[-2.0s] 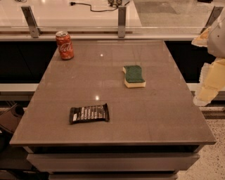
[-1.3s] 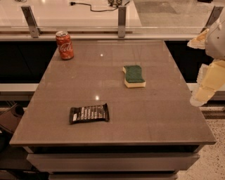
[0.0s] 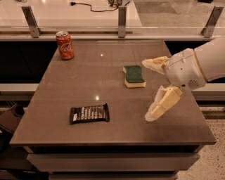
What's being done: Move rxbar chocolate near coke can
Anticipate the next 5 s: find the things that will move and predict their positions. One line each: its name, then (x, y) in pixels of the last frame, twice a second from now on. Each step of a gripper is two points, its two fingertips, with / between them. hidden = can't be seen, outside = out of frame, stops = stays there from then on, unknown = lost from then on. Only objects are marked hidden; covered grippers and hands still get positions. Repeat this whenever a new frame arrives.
white gripper with yellow fingers: (143, 63)/(148, 118) (125, 65)/(127, 121) (114, 69)/(114, 123) (107, 74)/(105, 126) (104, 79)/(101, 130) (99, 84)/(95, 135) (97, 83)/(93, 132) (98, 85)/(94, 133) (98, 89)/(94, 134) (95, 93)/(93, 134) (93, 98)/(91, 130)

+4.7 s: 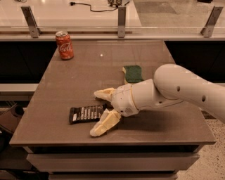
black rxbar chocolate bar: (89, 114) (89, 114) (89, 115) (89, 110) (92, 95) (96, 75) (99, 55) (98, 44) (95, 38) (92, 37) (89, 43)
white gripper with yellow fingers: (95, 94)/(92, 134) (92, 100)/(90, 128) (90, 104)/(88, 124) (90, 101)/(89, 116) (94, 86)/(91, 100) (98, 66)/(95, 79) (102, 47)/(98, 58) (102, 36)/(97, 47) (99, 31)/(94, 41) (96, 30)/(91, 39) (93, 38)/(88, 45)

